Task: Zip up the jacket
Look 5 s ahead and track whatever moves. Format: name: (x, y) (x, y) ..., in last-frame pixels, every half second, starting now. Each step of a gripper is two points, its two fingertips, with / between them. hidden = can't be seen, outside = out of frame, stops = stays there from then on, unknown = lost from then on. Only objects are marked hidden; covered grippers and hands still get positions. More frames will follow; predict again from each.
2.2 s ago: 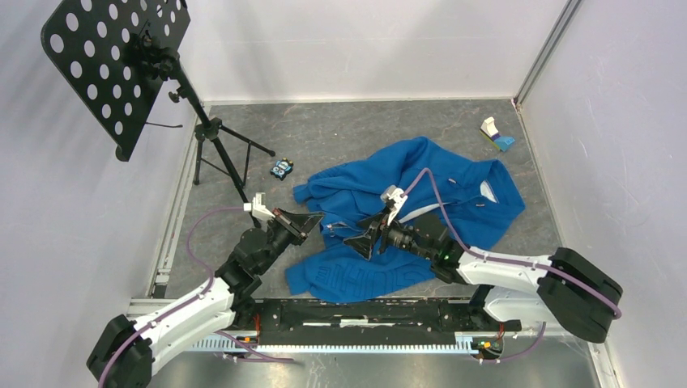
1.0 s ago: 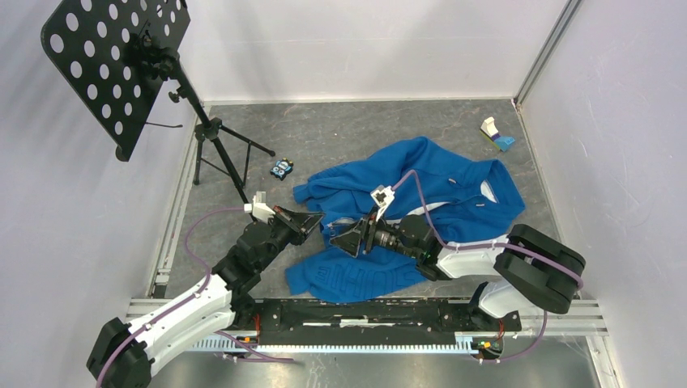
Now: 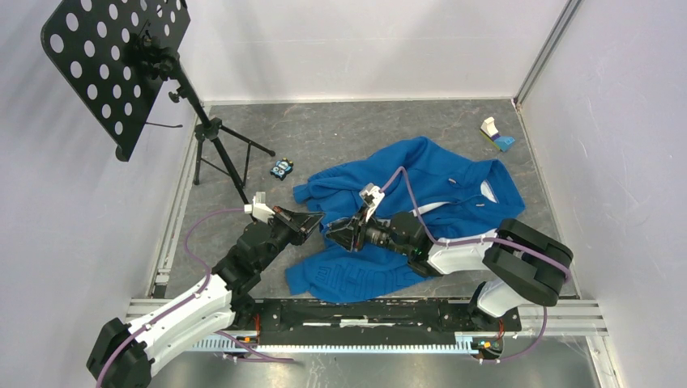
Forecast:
metal zipper pull: (328, 227) (328, 228) (329, 229) (346, 231) (373, 219) (424, 202) (452, 192) (454, 196) (451, 199) (449, 204) (447, 207)
robot's left gripper: (323, 213)/(323, 213) (323, 212)/(323, 212) (319, 215)/(319, 215) (318, 224)/(318, 224) (305, 215)/(305, 215) (301, 216)/(301, 216) (302, 218)/(302, 218) (301, 219)/(301, 219) (301, 221)/(301, 221) (295, 226)/(295, 226) (286, 224)/(301, 217)
robot's right gripper: (326, 233)/(330, 228) (329, 225)/(329, 224) (332, 228)/(332, 228) (346, 234)/(346, 234) (382, 219)/(382, 219) (460, 196)/(460, 196) (503, 192)/(503, 192) (468, 182)/(492, 178) (454, 190)/(467, 198) (458, 197)/(463, 204) (453, 190)/(453, 190)

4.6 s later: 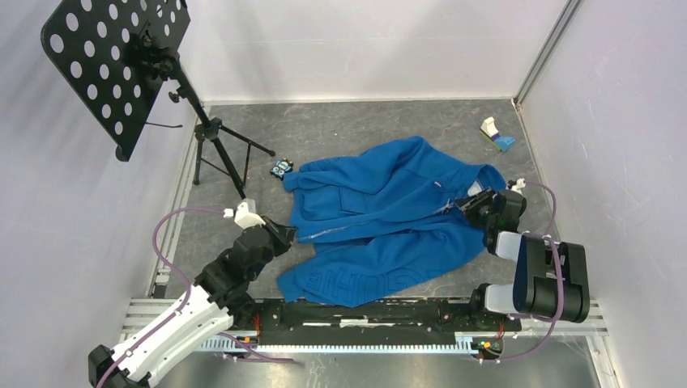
metal zipper pull: (449, 205) (446, 207) (457, 215) (459, 215) (458, 215) (453, 211) (452, 191) (447, 194) stops
robot's left gripper: (294, 227)/(294, 227) (289, 220)/(303, 215) (369, 226)/(386, 236) (415, 222)/(430, 237) (422, 223)/(436, 236) (418, 222)/(432, 235) (415, 212)/(430, 223) (413, 212)/(413, 212) stops
robot's right gripper: (457, 201)/(461, 205) (453, 189)/(453, 189) (473, 220)/(473, 220) (475, 203)/(489, 208) (463, 201)/(470, 204) (454, 196)/(455, 197) (457, 171)/(457, 171) (450, 175)/(450, 175) (455, 167)/(473, 168) (446, 191)/(455, 192) (451, 193)/(453, 194)

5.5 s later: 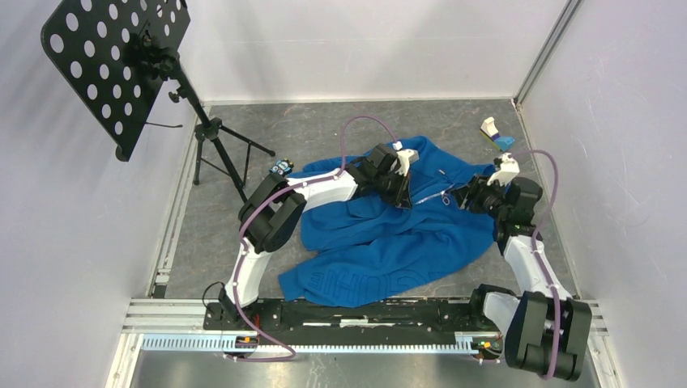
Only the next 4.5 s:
metal zipper pull: (444, 197) (443, 196) (441, 197) (440, 197) (439, 197) (438, 197) (440, 197) (452, 194) (475, 190) (478, 187)
robot's left gripper: (411, 207)/(411, 207) (411, 208)/(411, 208) (410, 209)/(410, 209) (410, 209)/(410, 209) (411, 209)/(411, 209) (411, 210)/(411, 210) (411, 211)/(411, 211) (408, 209)/(408, 209) (415, 207)/(415, 207) (400, 187)/(412, 193)
robot's right gripper: (452, 191)/(464, 192) (436, 206)/(447, 208) (439, 200)/(443, 201) (440, 202)/(443, 203) (439, 201)/(441, 201) (438, 198)/(441, 199) (437, 200)/(437, 200) (458, 195)/(458, 195) (490, 189)/(490, 189) (491, 142)/(530, 146)

